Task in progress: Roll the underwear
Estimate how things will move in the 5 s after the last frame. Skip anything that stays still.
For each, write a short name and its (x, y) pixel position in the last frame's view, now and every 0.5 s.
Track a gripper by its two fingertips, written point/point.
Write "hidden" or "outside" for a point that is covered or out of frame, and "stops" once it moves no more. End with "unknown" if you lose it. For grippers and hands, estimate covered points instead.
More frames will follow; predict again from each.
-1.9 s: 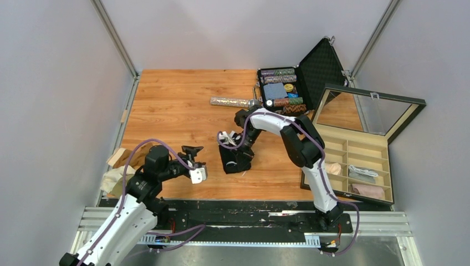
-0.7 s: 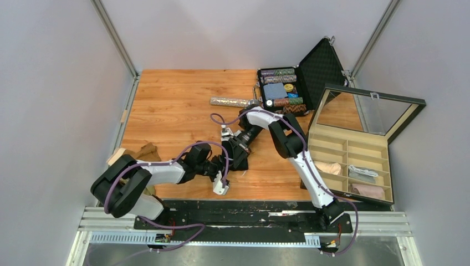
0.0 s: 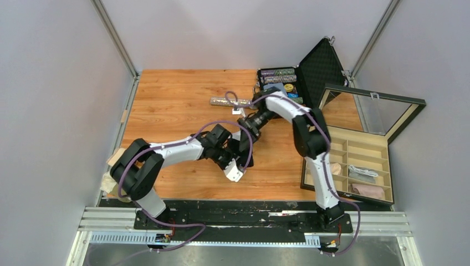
robot's left gripper: (236, 163)/(236, 163) (237, 161)/(237, 161) (236, 161)/(236, 161) (234, 160)/(234, 160) (234, 157)/(234, 157) (232, 156)/(232, 156) (221, 140)/(223, 141) (240, 160)/(239, 167) (243, 156)/(236, 175) (247, 152)/(242, 170) (239, 155)/(236, 170)
robot's right gripper: (241, 150)/(245, 149) (266, 148)/(273, 129) (247, 166)/(246, 149) (241, 163)/(239, 153) (241, 158)/(241, 155) (240, 159)/(239, 158) (244, 160)/(245, 160) stops

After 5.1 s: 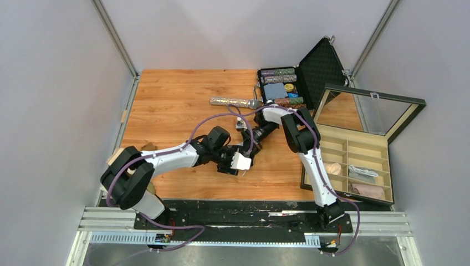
robot's left gripper: (238, 157)/(235, 170) (239, 158)/(236, 168) (239, 161)/(238, 164) (245, 159)/(244, 160) (243, 162)/(242, 162) (243, 162)/(243, 162) (242, 161)/(241, 162) (207, 114)/(222, 119) (216, 126)/(227, 141) (232, 153)/(230, 168) (236, 157)/(232, 170)
robot's right gripper: (243, 160)/(244, 161) (244, 160)/(244, 161) (243, 159)/(245, 160) (262, 117)/(266, 116) (261, 161)/(261, 142) (249, 167)/(245, 153) (245, 163)/(245, 161) (241, 161)/(241, 160) stops

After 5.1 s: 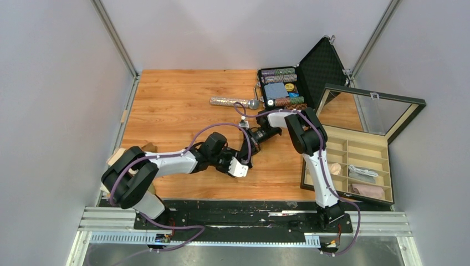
black underwear with white waistband: (239, 160) (241, 159) (243, 156) (242, 154) (241, 155) (244, 158) (244, 158) (244, 158) (242, 157) (257, 145) (290, 142)
robot's left gripper: (237, 156)/(234, 167) (240, 156)/(240, 156) (242, 150)/(242, 150) (242, 154)/(242, 154) (239, 155)/(239, 155) (242, 158)/(242, 158) (242, 158)/(242, 158) (242, 158)/(242, 158) (241, 159)/(241, 159) (228, 116)/(233, 117) (224, 107)/(227, 107)
robot's right gripper: (240, 158)/(240, 159) (241, 152)/(245, 157) (266, 129)/(272, 122) (256, 162)/(256, 145) (250, 156)/(250, 139) (248, 167)/(245, 150) (244, 163)/(242, 148) (245, 163)/(243, 150) (243, 160)/(242, 154) (254, 156)/(253, 150) (302, 139)/(305, 132)

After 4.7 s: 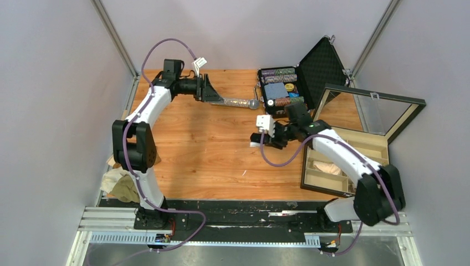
black underwear with white waistband: (264, 140) (307, 144) (328, 147) (328, 149) (328, 152) (328, 155) stops
robot's left gripper: (220, 99)/(224, 101) (224, 106)/(227, 107) (225, 106)/(228, 107) (223, 111)/(226, 111) (222, 114)/(225, 115) stops
robot's right gripper: (266, 144)/(267, 137) (321, 145)/(325, 138) (334, 155)/(337, 148) (340, 154)/(342, 147) (337, 153)/(338, 146) (332, 154)/(332, 147) (329, 158)/(329, 151) (327, 159)/(327, 152) (328, 162)/(327, 153) (331, 161)/(331, 150) (336, 155)/(336, 148)

